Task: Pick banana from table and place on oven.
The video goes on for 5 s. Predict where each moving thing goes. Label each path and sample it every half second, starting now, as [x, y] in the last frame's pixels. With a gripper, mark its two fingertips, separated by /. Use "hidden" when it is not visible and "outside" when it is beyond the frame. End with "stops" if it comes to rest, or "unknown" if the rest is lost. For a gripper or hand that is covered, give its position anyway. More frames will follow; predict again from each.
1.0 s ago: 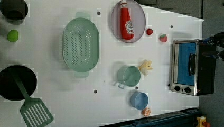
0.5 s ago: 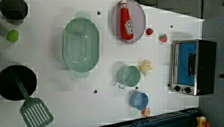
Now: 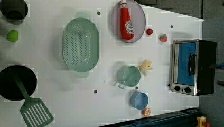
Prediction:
peeled yellow toy banana: [145, 67] [145, 67] [145, 67] [145, 67] [147, 66] [152, 63] [188, 68] [222, 67] [223, 66] [220, 75] [216, 69]
black two-finger gripper: [209, 66]/[217, 82] [170, 61]/[178, 74] [148, 63]/[156, 74] [140, 65]/[148, 74] [140, 65]/[146, 72] [147, 61]/[152, 66] [182, 66]/[188, 70] [220, 62]/[223, 69] [221, 63]/[223, 68] [215, 73]/[221, 77] [213, 67]/[219, 71]

